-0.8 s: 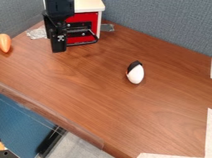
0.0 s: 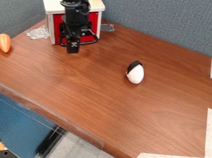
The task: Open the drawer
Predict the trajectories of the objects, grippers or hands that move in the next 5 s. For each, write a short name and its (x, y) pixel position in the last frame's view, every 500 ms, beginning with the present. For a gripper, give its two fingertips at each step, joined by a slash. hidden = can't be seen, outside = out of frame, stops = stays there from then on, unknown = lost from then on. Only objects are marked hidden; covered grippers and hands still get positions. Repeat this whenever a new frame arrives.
red drawer with black handle: (76, 29) (76, 29) (76, 30) (77, 31) (78, 32) (79, 36) (82, 38) (83, 39) (83, 42) (83, 44) (83, 45)
black robot gripper: (73, 52)/(68, 40) (80, 53)/(77, 42) (85, 53)/(83, 44) (85, 55)/(83, 48) (85, 57)/(84, 52) (88, 64)/(87, 59) (94, 69)/(92, 64) (97, 70)/(96, 65) (96, 76)/(95, 71) (96, 79)/(95, 72) (96, 71)/(93, 62)

